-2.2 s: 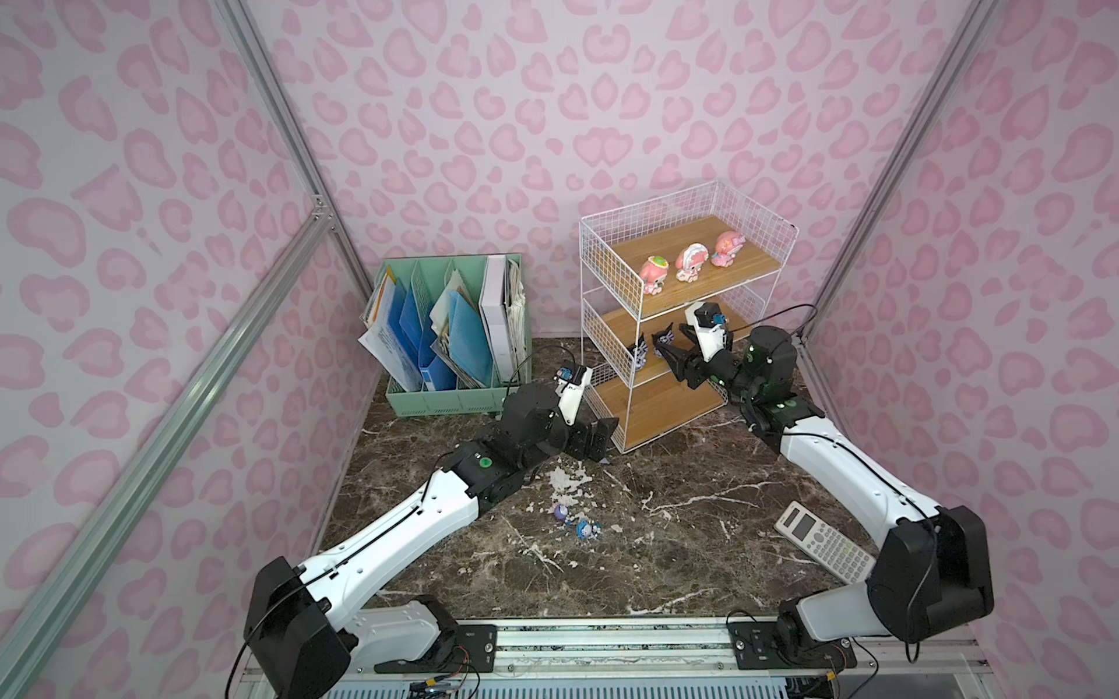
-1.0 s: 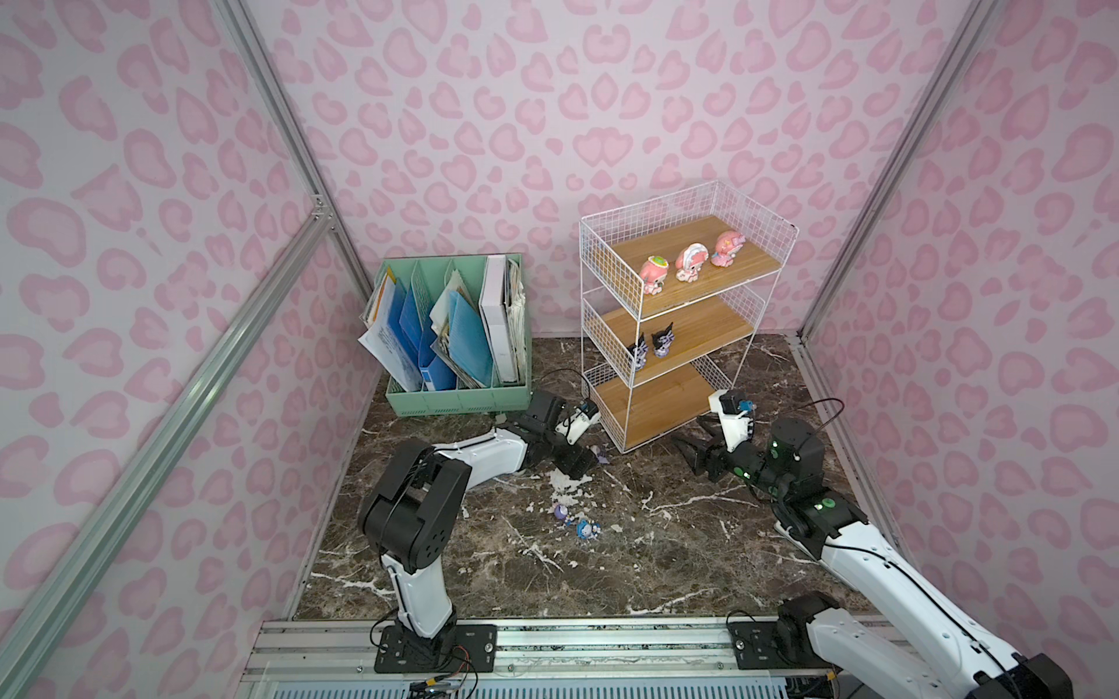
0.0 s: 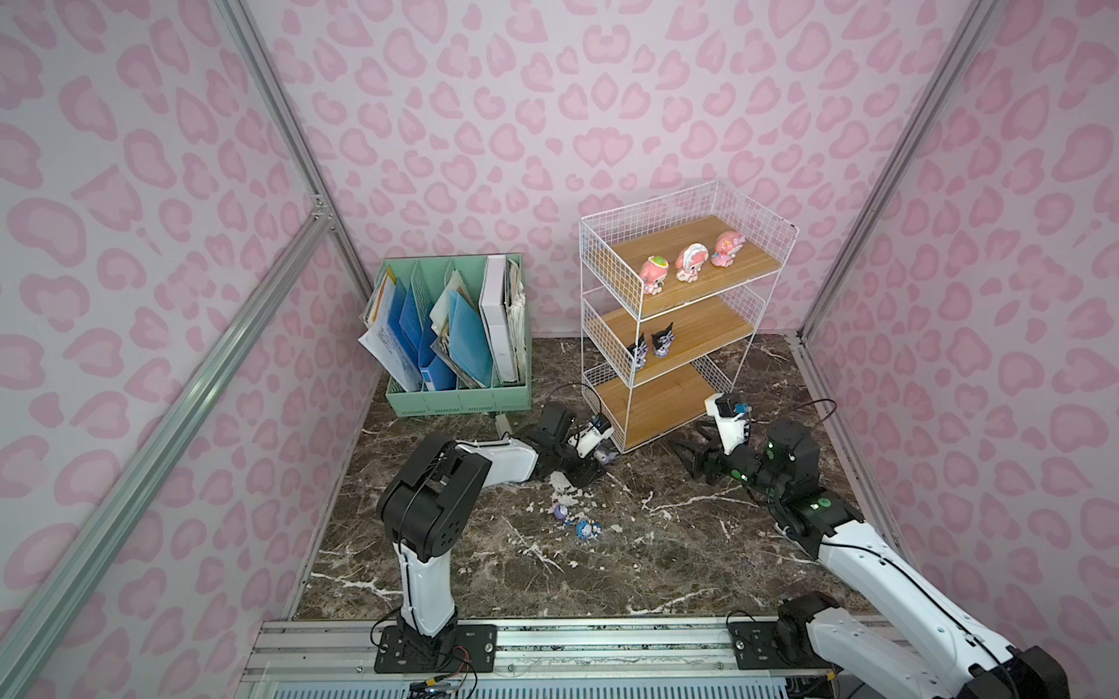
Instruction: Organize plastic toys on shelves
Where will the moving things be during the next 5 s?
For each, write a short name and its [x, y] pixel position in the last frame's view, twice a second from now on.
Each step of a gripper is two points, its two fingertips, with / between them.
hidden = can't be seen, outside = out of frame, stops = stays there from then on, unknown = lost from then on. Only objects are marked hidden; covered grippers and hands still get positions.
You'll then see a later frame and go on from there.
black and purple bunny figurine: [605, 454] [612, 458] [621, 461] [622, 458] [621, 458] [619, 459] [622, 453] [628, 442] [620, 451] [616, 452] [610, 444]
robot's left gripper: [596, 454]/[608, 469] [600, 469]/[606, 477] [607, 463]/[613, 473] [609, 459]/[616, 469] [610, 460]/[617, 471] [611, 461]/[619, 471] [615, 461]/[623, 474] [607, 447]/[623, 477] [620, 450]/[627, 474] [623, 460]/[627, 477] [614, 451]/[618, 457]
robot's right gripper: [669, 441]/[692, 425] [665, 448]/[687, 434] [647, 461]/[663, 461] [633, 459]/[642, 458] [632, 458]/[637, 457] [632, 457]/[636, 455] [634, 454]/[635, 453] [646, 436]/[646, 435] [636, 448]/[636, 446] [634, 446]/[634, 444] [624, 448]/[628, 436]

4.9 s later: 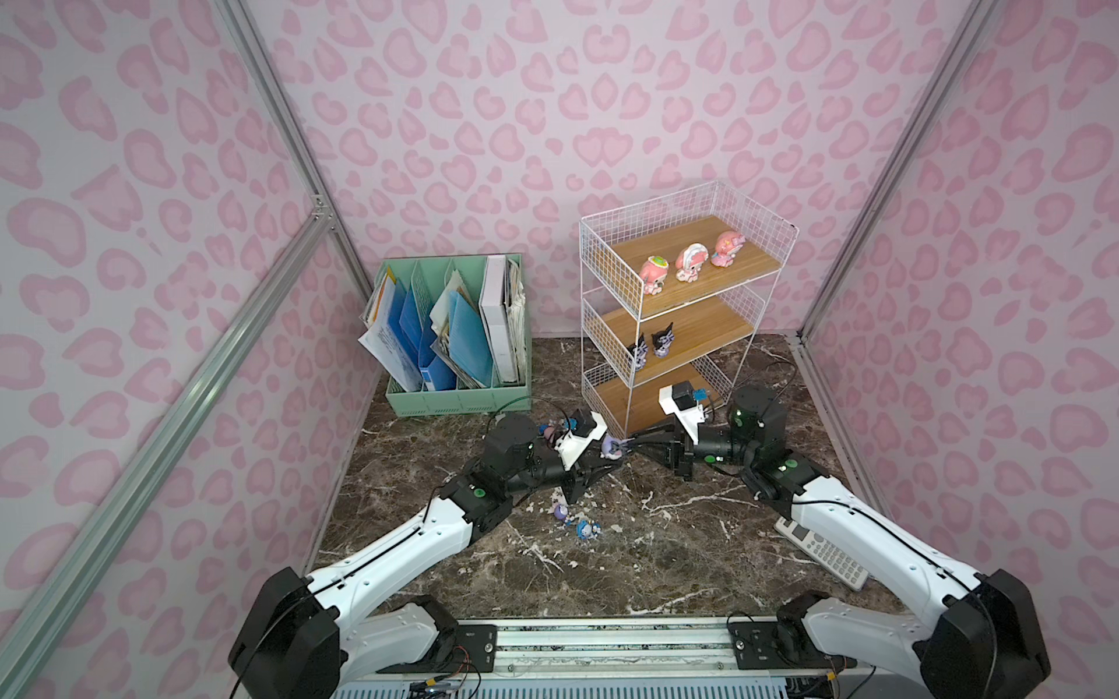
black and purple bunny figurine: [612, 447] [601, 430] [603, 430] [601, 430] [604, 428] [605, 426] [605, 426] [606, 426] [618, 421] [644, 400] [667, 368]
robot's left gripper: [616, 456]/[619, 463] [603, 436]/[608, 441] [606, 435]/[611, 441] [605, 433]/[610, 439] [604, 433]/[609, 438] [603, 431]/[609, 436] [604, 432]/[610, 437] [604, 432]/[610, 437] [603, 430]/[619, 445] [597, 408]/[629, 437] [578, 388]/[617, 413]
robot's right gripper: [627, 445]/[628, 438] [615, 448]/[628, 432] [604, 431]/[622, 421] [599, 423]/[612, 416] [598, 423]/[612, 416] [601, 430]/[620, 420] [603, 426]/[618, 418] [602, 426]/[613, 420] [606, 424]/[616, 418] [668, 389]/[680, 383] [706, 351]/[718, 345]

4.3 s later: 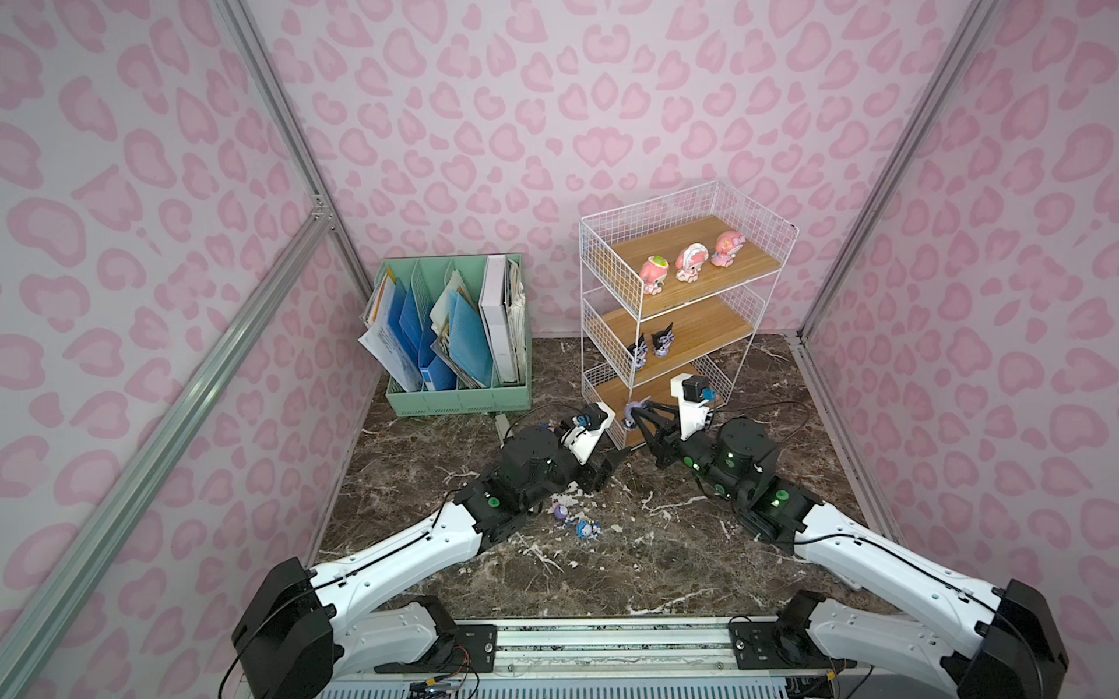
black and purple bunny figurine: [635, 412] [658, 381] [680, 349] [691, 330] stops
robot's left gripper: [604, 422]/[629, 448] [582, 393]/[618, 419] [580, 387]/[618, 413] [580, 391]/[618, 417] [580, 393]/[618, 419] [580, 393]/[618, 420] [577, 399]/[614, 426] [522, 464]/[563, 474] [484, 498]/[526, 491] stops
robot's right gripper: [634, 410]/[645, 404] [702, 363]/[714, 358] [698, 336]/[709, 329] [689, 327]/[700, 320] [685, 329]/[695, 322] [682, 330]/[698, 320] [690, 336]/[718, 321] [639, 429]/[661, 409] [597, 535]/[604, 507] [587, 545]/[588, 522] [581, 541]/[582, 521]

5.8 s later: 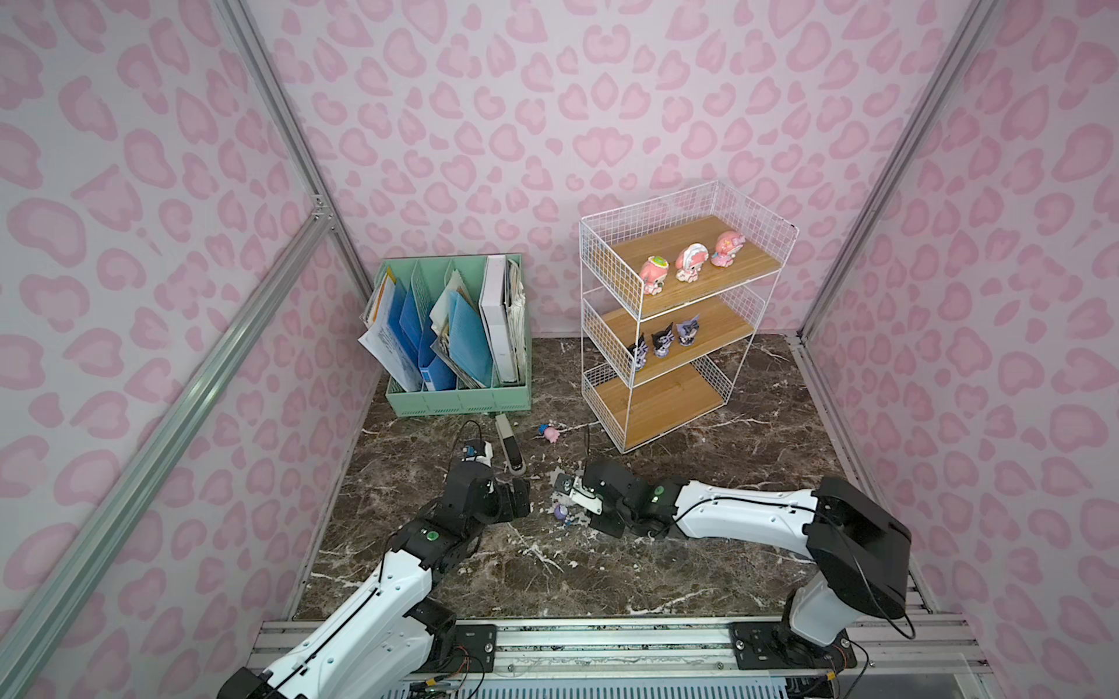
robot's left gripper: [490, 487]/[530, 482] [552, 481]/[585, 503] [600, 447]/[628, 477] [619, 441]/[642, 467] [628, 450]/[634, 456] [624, 447]/[630, 454] [629, 457]/[633, 464] [629, 457]/[633, 464] [630, 460]/[634, 467] stops
robot's right gripper: [591, 506]/[595, 494] [620, 466]/[630, 462] [626, 445]/[634, 444] [624, 446]/[632, 446] [625, 446]/[632, 446] [633, 436]/[649, 434] [633, 453]/[650, 434] [622, 456]/[631, 445] stops

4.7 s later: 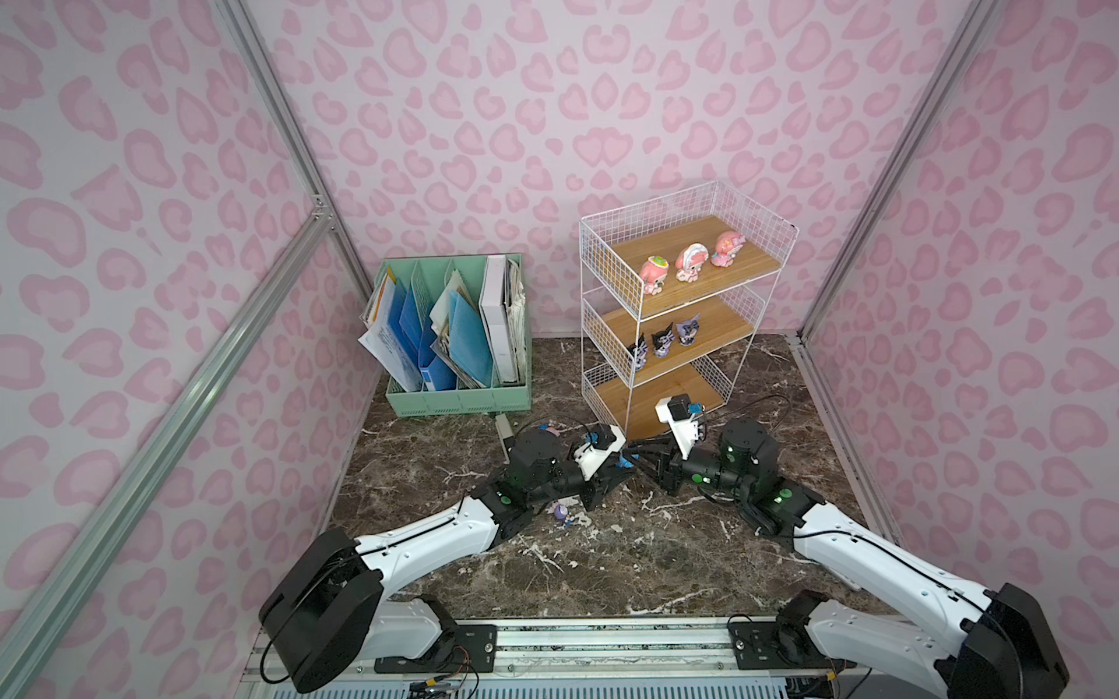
small blue cat figurine: [624, 461] [633, 460] [643, 455] [647, 442] hidden hidden hidden hidden [631, 426] stops
robot's left gripper: [629, 461]/[635, 472] [628, 454]/[639, 475] [596, 448]/[618, 471] [566, 442]/[598, 464] [562, 441]/[596, 464] [559, 443]/[593, 465] [559, 444]/[593, 466] [559, 444]/[593, 466] [545, 454]/[581, 470] [524, 513]/[556, 507] [555, 522]/[580, 514]
robot's right gripper: [624, 451]/[628, 446] [629, 450]/[634, 445] [642, 450]/[650, 447] [646, 429]/[654, 427] [635, 416]/[644, 414] [626, 416]/[635, 414] [623, 417]/[633, 414] [622, 415]/[642, 410] [641, 431]/[664, 425] [638, 465]/[662, 454] [630, 471]/[658, 454]

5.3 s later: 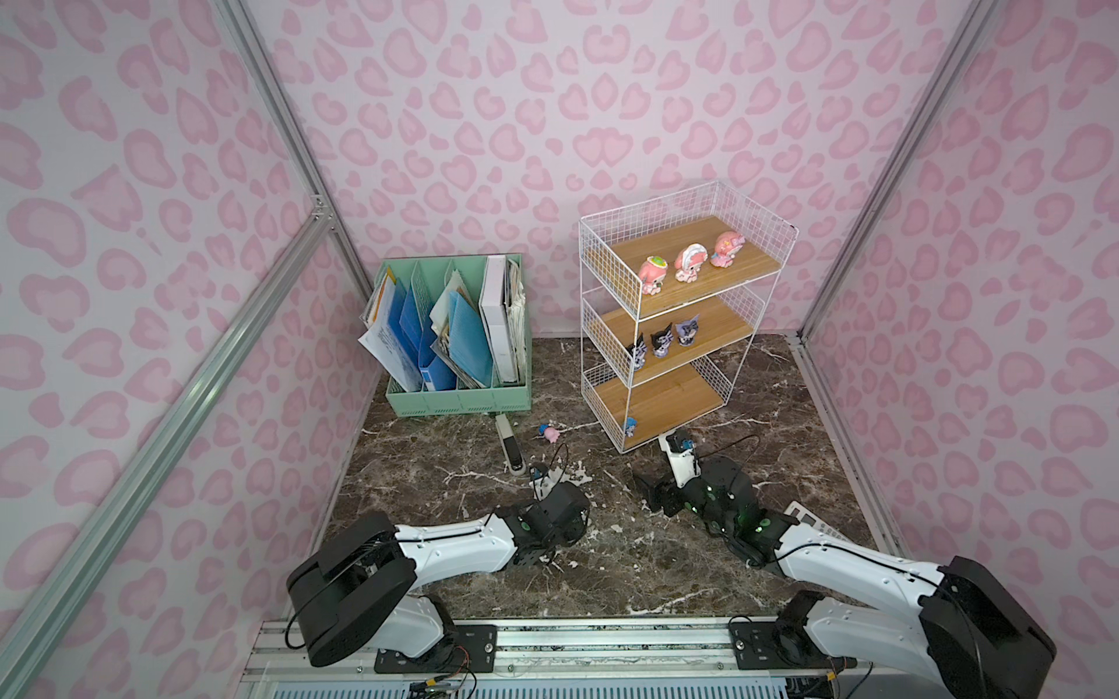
small purple cat figurine: hidden hidden hidden [583, 482] [589, 477] [589, 477] [589, 477] [591, 477] hidden [635, 479] [663, 452]
robot's left gripper: [562, 520]/[582, 513] [569, 517]/[579, 514] [573, 508]/[580, 507] [579, 488]/[586, 491] [583, 484]/[590, 488] [581, 483]/[588, 487] [582, 483]/[589, 487] [585, 484]/[591, 488] [581, 482]/[596, 491] [574, 477]/[605, 497] [563, 460]/[601, 478]
robot's right gripper: [634, 475]/[662, 457] [637, 474]/[666, 457] [632, 470]/[660, 452] [613, 466]/[632, 458] [588, 459]/[607, 461] [579, 467]/[595, 470] [580, 470]/[592, 473] [581, 469]/[592, 473] [588, 469]/[597, 472] [623, 471]/[631, 470] [661, 439]/[670, 436]

